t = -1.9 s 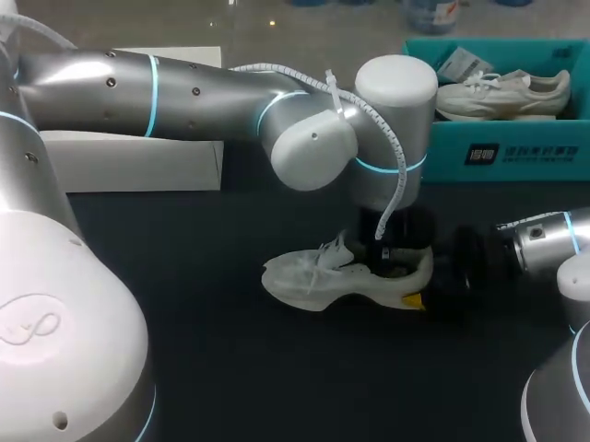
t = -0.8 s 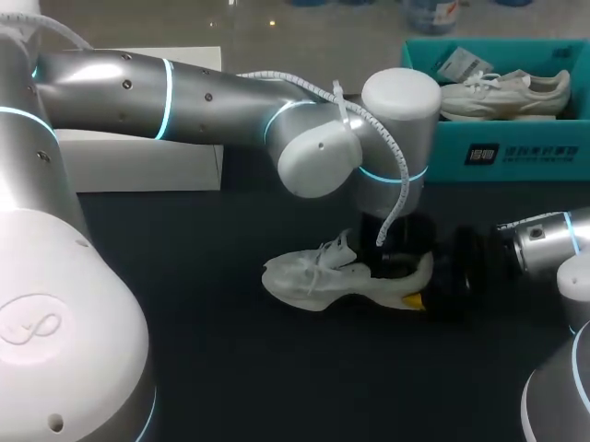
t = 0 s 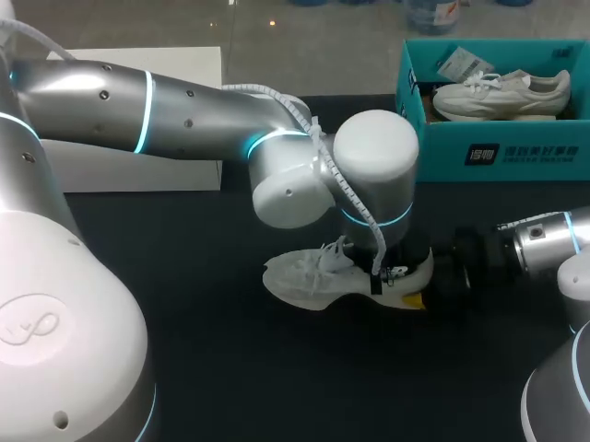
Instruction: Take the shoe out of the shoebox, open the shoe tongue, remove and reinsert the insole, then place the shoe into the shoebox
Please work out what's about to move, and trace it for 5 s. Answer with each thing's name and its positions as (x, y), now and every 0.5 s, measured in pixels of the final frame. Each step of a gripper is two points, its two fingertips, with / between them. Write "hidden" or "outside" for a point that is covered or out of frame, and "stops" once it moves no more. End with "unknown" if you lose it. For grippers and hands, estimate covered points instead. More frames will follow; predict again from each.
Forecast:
blue and black insole: (351, 277) (351, 274) (352, 272) (353, 269) (354, 267) (355, 266) (355, 266) (356, 265) (358, 262) (359, 256) (369, 246)
robot's left gripper: (374, 279)/(374, 282) (375, 272)/(375, 275) (371, 264)/(371, 265) (371, 259)/(371, 260) (380, 254)/(380, 255) (384, 249)/(383, 262) (381, 256)/(382, 273) (387, 256)/(388, 272) (388, 258)/(389, 260) (383, 250)/(384, 252) (392, 238)/(392, 240)

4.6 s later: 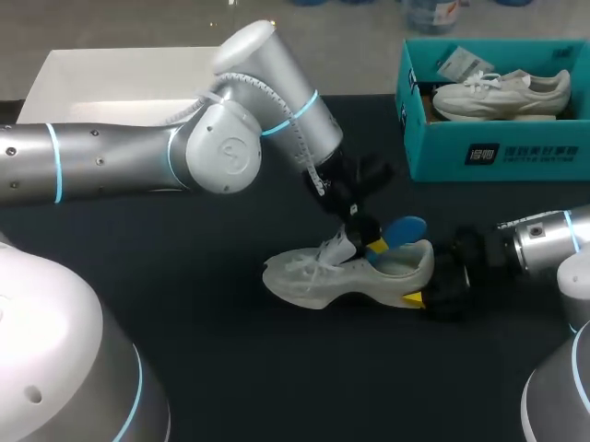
blue and black insole: (360, 255) (371, 243) (383, 232) (405, 225) (427, 211) (426, 208) (428, 195) (418, 182) (389, 179) (392, 189) (387, 189)
robot's left gripper: (383, 249)/(383, 250) (394, 233)/(395, 235) (398, 211)/(399, 213) (422, 214)/(423, 216) (447, 189)/(448, 191) (440, 191)/(441, 192) (443, 170)/(444, 171) (426, 143)/(427, 143) (390, 134)/(390, 134) (385, 142)/(385, 142) (379, 145)/(378, 145)

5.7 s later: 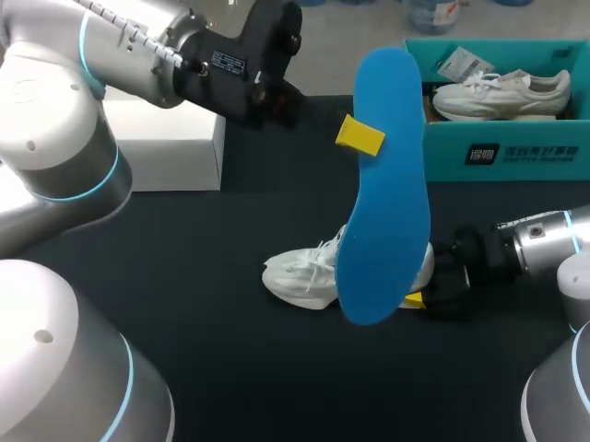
robot's right gripper: (404, 299)/(402, 265) (404, 299)/(402, 265) (406, 301)/(404, 264) (415, 295)/(416, 261) (417, 296)/(419, 262) (415, 287)/(419, 254) (422, 282)/(428, 248) (419, 282)/(424, 247) (416, 281)/(423, 246) (418, 280)/(423, 245) (424, 283)/(426, 243)

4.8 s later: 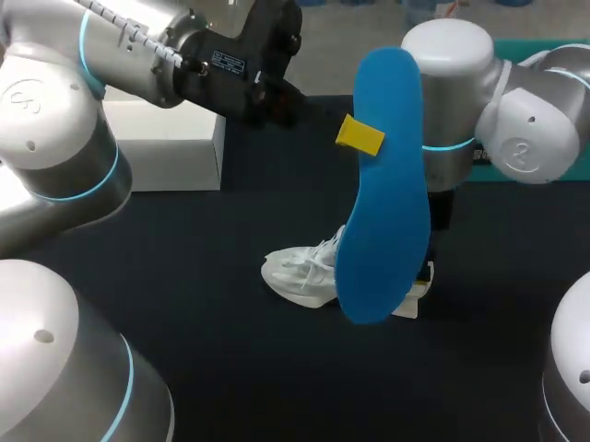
white sneaker: (347, 275) (347, 275) (347, 275) (347, 275) (347, 275) (347, 275) (347, 275) (348, 274) (350, 273) (346, 260) (341, 244)
robot's right gripper: (420, 283)/(422, 243) (427, 280)/(429, 240) (427, 279)/(428, 239) (426, 279)/(428, 239) (411, 260)/(411, 219) (384, 253)/(380, 214) (367, 259)/(365, 226) (365, 252)/(365, 247) (367, 251)/(367, 249) (358, 228)/(359, 227) (347, 218)/(349, 217)

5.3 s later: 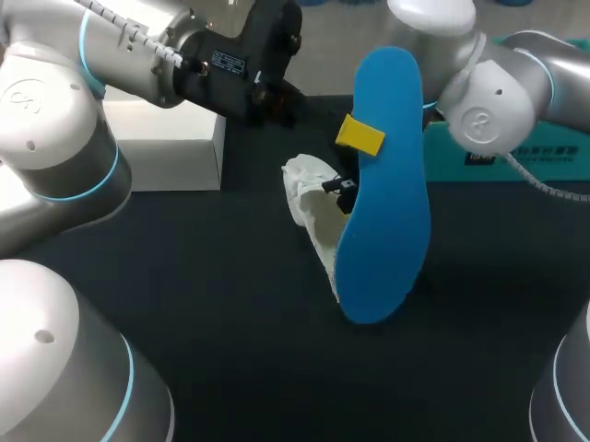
white sneaker: (338, 234) (337, 242) (336, 250) (338, 257) stops
blue and black insole: (384, 190) (384, 190) (384, 190) (384, 190) (384, 190) (384, 190) (384, 190) (384, 190) (384, 190) (385, 178) (386, 148)
robot's left gripper: (379, 145)/(378, 145) (379, 145)/(378, 145) (379, 145)/(378, 145) (379, 145)/(378, 145) (379, 145)/(378, 145) (379, 145)/(378, 145) (379, 145)/(378, 145) (379, 145)/(378, 145) (379, 145)/(378, 145) (379, 145)/(378, 145) (376, 120)/(376, 121)
robot's right gripper: (348, 220)/(350, 219) (346, 230)/(348, 230) (347, 240)/(349, 241) (350, 248)/(352, 248) (331, 230)/(358, 236) (342, 218)/(380, 228) (352, 180)/(381, 200) (408, 145)/(413, 183) (418, 142)/(411, 184) (423, 98)/(416, 148) (422, 97)/(416, 147)

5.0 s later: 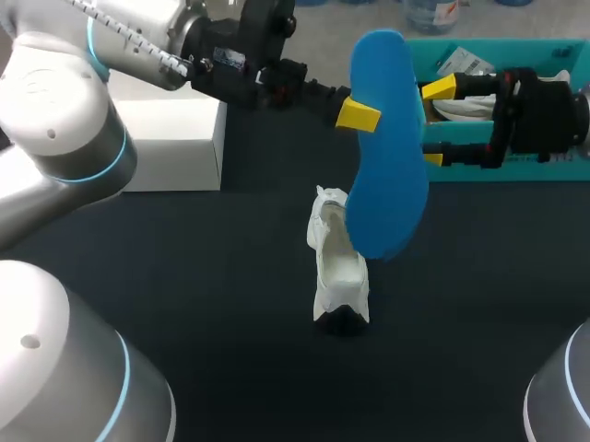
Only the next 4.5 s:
blue and black insole: (386, 148) (401, 123) (383, 132) (379, 122) (372, 128) (380, 133) (388, 138) (396, 144) (394, 142) (392, 141)
robot's left gripper: (376, 120)/(376, 121) (386, 109)/(385, 112) (367, 124)/(366, 127) (367, 126)/(366, 129) (363, 132)/(362, 136) (368, 148)/(367, 150) (384, 157)/(383, 159) (388, 157)/(387, 159) (389, 153)/(388, 156) (384, 130)/(370, 157)
robot's right gripper: (422, 97)/(416, 147) (422, 97)/(416, 147) (422, 98)/(416, 147) (422, 97)/(416, 147) (422, 97)/(416, 147) (422, 97)/(416, 147) (415, 86)/(408, 135) (399, 101)/(396, 125) (396, 116)/(396, 118) (393, 119)/(393, 122)

